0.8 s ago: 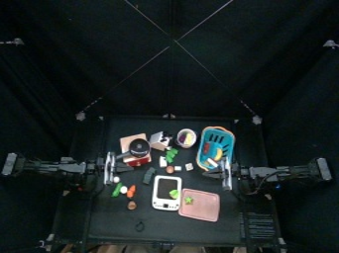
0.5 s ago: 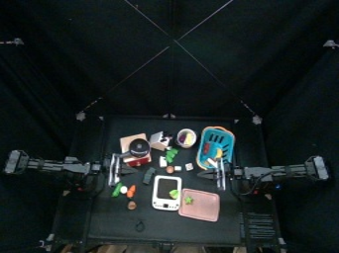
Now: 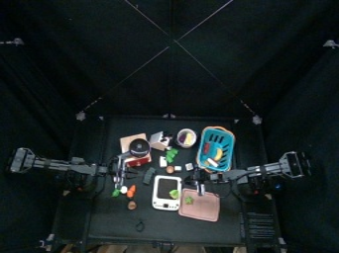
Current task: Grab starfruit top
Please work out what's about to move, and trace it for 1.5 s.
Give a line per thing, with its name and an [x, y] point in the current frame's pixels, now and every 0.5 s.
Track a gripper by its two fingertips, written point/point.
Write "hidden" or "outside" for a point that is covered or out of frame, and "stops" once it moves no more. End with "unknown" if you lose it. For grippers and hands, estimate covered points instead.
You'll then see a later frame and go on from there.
robot's right gripper: [183, 183]/[183, 183] [175, 202]/[173, 189] [177, 204]/[173, 192] [175, 200]/[171, 190]

